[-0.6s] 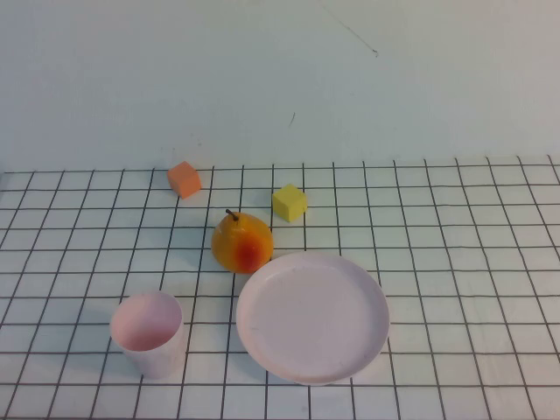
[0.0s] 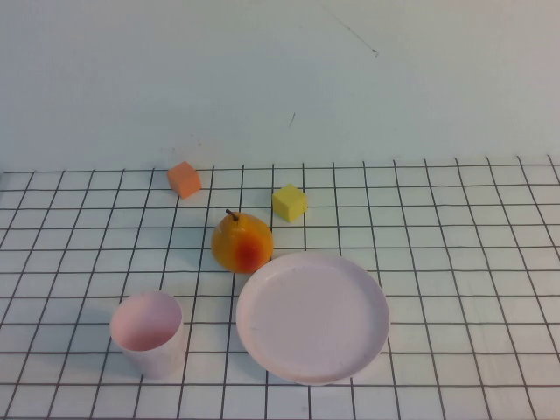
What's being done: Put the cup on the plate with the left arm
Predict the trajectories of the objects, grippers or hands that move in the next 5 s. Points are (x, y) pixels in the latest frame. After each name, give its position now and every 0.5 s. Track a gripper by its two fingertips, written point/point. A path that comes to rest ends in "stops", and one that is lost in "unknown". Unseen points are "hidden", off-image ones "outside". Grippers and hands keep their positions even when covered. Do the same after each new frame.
pink cup: (150, 335) (150, 335) (150, 335) (150, 335) (150, 335) (150, 335) (150, 335) (173, 323) (236, 301) (309, 293) (318, 287)
robot's left gripper: outside outside outside outside (15, 292)/(75, 291) (69, 306)/(113, 300) (95, 322)/(134, 317) (131, 336)/(135, 336) (251, 258)/(252, 258) (287, 282)/(288, 282) (274, 249)/(306, 267)

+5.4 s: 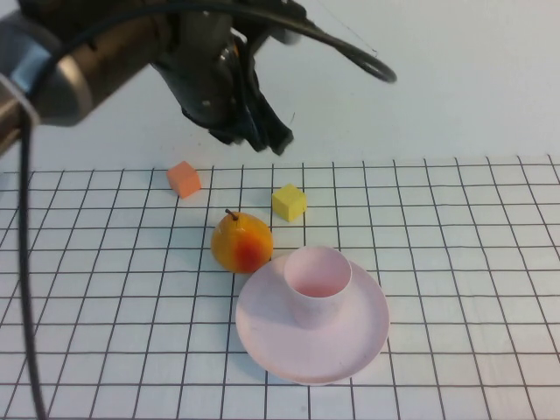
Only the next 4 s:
robot's left gripper: (232, 128)/(239, 133) (141, 48)/(142, 48) (98, 133)/(98, 133) (39, 80)/(39, 80) outside outside outside outside outside

